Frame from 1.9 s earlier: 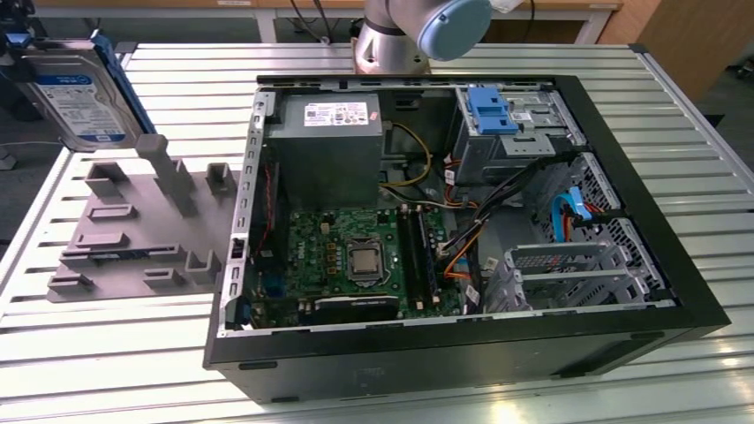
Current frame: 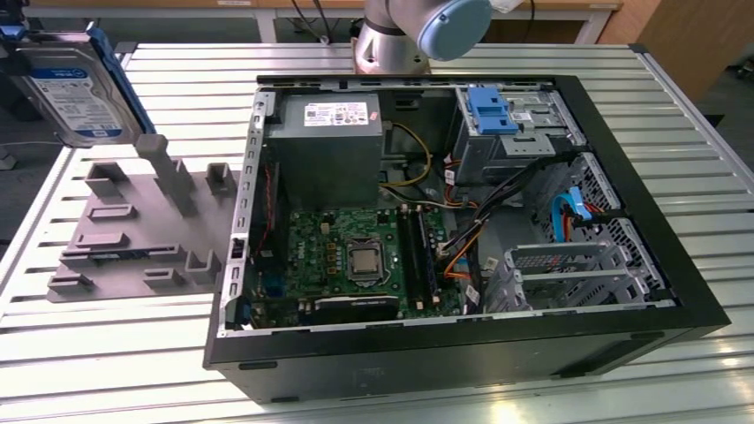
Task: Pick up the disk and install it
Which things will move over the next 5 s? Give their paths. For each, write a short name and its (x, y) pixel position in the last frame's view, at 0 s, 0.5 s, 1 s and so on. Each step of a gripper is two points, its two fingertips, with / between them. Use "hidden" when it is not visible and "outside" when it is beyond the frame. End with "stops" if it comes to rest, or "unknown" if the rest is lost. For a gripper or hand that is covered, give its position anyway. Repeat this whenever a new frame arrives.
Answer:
hard disk in blue caddy: (80, 90) (79, 88) (79, 86) (78, 85) (77, 84) (77, 83) (75, 78) (71, 71) (70, 68) stops
gripper: (37, 63)/(26, 78) (36, 61)/(26, 76) (35, 60)/(24, 75) (34, 59)/(23, 74) (33, 57)/(22, 72) (32, 56)/(21, 71) (31, 55)/(20, 69) (22, 42)/(10, 57) (21, 41)/(9, 55) stops

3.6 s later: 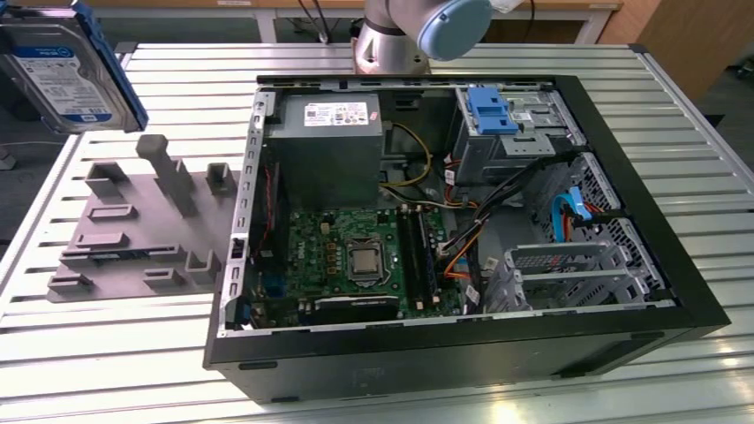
hard disk in blue caddy: (71, 69) (70, 68) (69, 66) (68, 65) (68, 63) (67, 62) (67, 61) (66, 59) stops
gripper: (22, 42)/(10, 56) (21, 40)/(9, 55) (19, 38)/(7, 53) (18, 37)/(6, 51) (17, 35)/(5, 50) (16, 34)/(4, 49) (15, 32)/(3, 47) (14, 31)/(1, 46) (13, 30)/(0, 44) stops

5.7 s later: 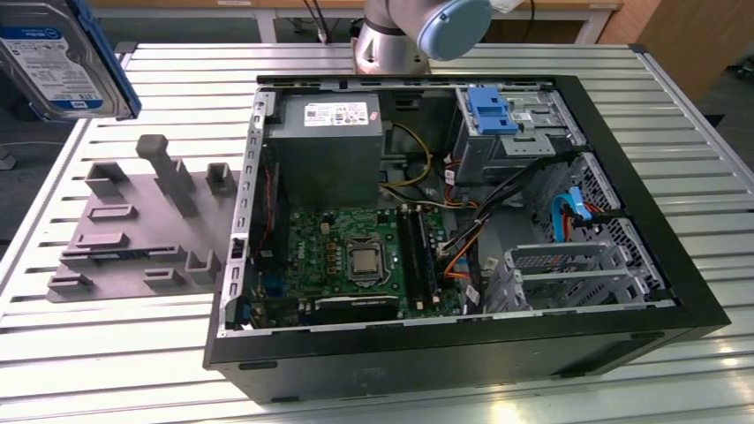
gripper: (8, 23)/outside (7, 22)/outside (6, 20)/outside (5, 19)/outside (4, 17)/outside (3, 16)/outside (2, 15)/outside (1, 13)/outside stops

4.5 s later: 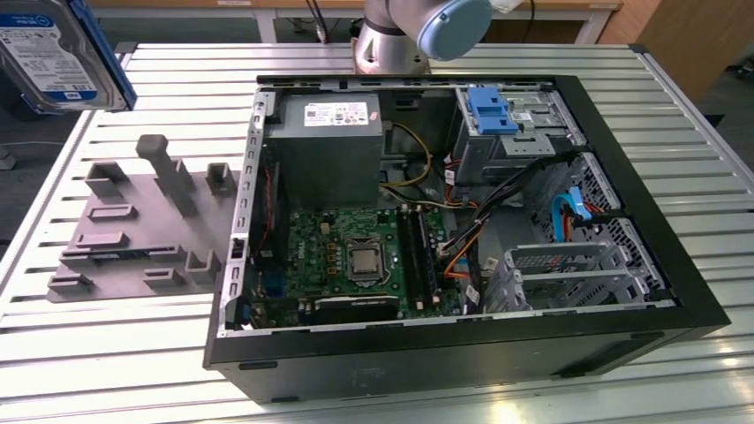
hard disk in blue caddy: (58, 40) (57, 38) (56, 36) (55, 34) (54, 32) (53, 30) (53, 29) (52, 27) (51, 25) stops

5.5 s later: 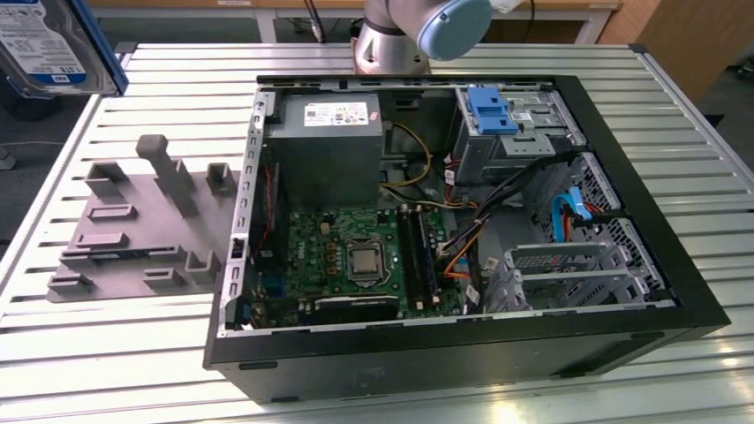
hard disk in blue caddy: (48, 20) (47, 18) (51, 18) (56, 18) (59, 18) (62, 17) (63, 17) stops

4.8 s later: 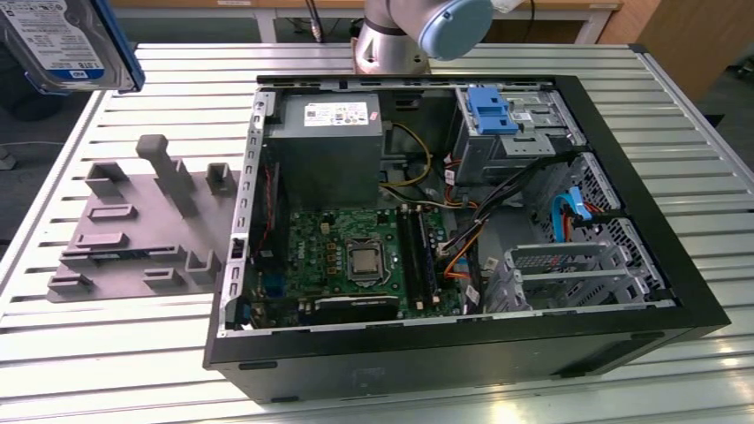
hard disk in blue caddy: (67, 14) (70, 14) (73, 14) (76, 14) (79, 14) (81, 14) (84, 14) (87, 14) (90, 14) stops

